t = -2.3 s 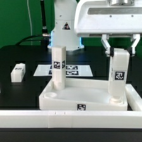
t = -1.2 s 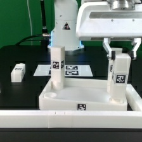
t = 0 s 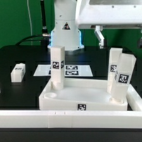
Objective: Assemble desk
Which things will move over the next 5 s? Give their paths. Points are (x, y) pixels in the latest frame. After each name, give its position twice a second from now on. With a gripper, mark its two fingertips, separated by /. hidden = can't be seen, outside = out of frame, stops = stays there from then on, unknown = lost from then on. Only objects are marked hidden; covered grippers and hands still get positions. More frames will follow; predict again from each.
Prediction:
white desk leg: (122, 78) (122, 78) (122, 78) (122, 78) (122, 78) (122, 78) (122, 78) (123, 78) (124, 78) (125, 78) (126, 79)
white desk top with attached legs: (85, 95) (85, 95) (85, 95) (85, 95) (84, 95) (84, 95) (84, 95) (86, 95) (87, 95) (87, 96) (88, 97)
gripper: (108, 47)/(138, 47) (106, 51)/(136, 51) (108, 51)/(138, 53) (112, 58)/(141, 60) (118, 60)/(135, 61) (120, 60)/(133, 61) (119, 60)/(132, 62) (120, 60)/(132, 63) (123, 60)/(131, 63) (126, 60)/(130, 63) (129, 60)/(132, 64)

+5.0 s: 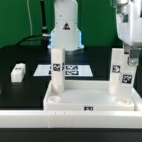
white desk leg: (126, 79) (127, 79) (127, 79) (127, 79) (127, 79) (126, 79) (123, 79) (124, 80) (125, 80) (126, 80) (126, 81)
gripper: (129, 60)/(132, 64) (123, 60)/(139, 66) (118, 61)/outside (115, 62)/outside (114, 63)/outside (122, 64)/(135, 65) (117, 64)/(131, 66) (118, 64)/(129, 66) (120, 64)/(128, 67) (122, 64)/(127, 67) (123, 64)/(126, 68)

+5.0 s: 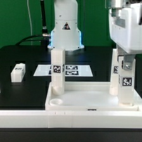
gripper: (123, 64)/(126, 68) (121, 62)/(140, 69) (117, 63)/outside (116, 63)/outside (115, 64)/outside (122, 64)/(136, 64) (121, 64)/(135, 65) (121, 64)/(134, 66) (124, 64)/(133, 66) (121, 62)/(138, 68) (117, 62)/outside

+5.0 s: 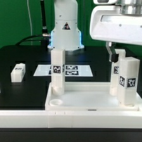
gripper: (117, 62)/outside (115, 63)/outside (114, 64)/outside (120, 65)/(137, 65) (121, 64)/(135, 65) (123, 64)/(136, 66) (125, 65)/(135, 67) (126, 64)/(135, 68) (120, 64)/outside (116, 65)/outside (114, 67)/outside

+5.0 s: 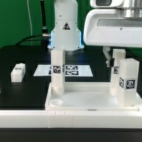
white desk leg: (128, 83) (128, 83) (126, 83) (125, 83) (126, 83) (128, 84) (129, 84) stops
white desk top with attached legs: (91, 99) (90, 99) (89, 99) (88, 98) (89, 99) (90, 100) stops
gripper: (114, 67)/outside (113, 67)/outside (121, 67)/(134, 68) (120, 67)/(134, 68) (121, 67)/(134, 69) (124, 67)/(135, 70) (128, 67)/(134, 70) (124, 67)/(136, 72) (121, 69)/outside (119, 69)/outside (116, 70)/outside

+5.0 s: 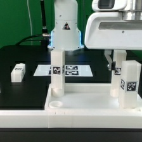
gripper: (116, 70)/outside (114, 70)/outside (122, 71)/(135, 71) (122, 70)/(136, 71) (123, 70)/(135, 72) (126, 69)/(135, 72) (127, 69)/(134, 72) (122, 67)/outside (118, 67)/outside (115, 68)/outside (113, 69)/outside

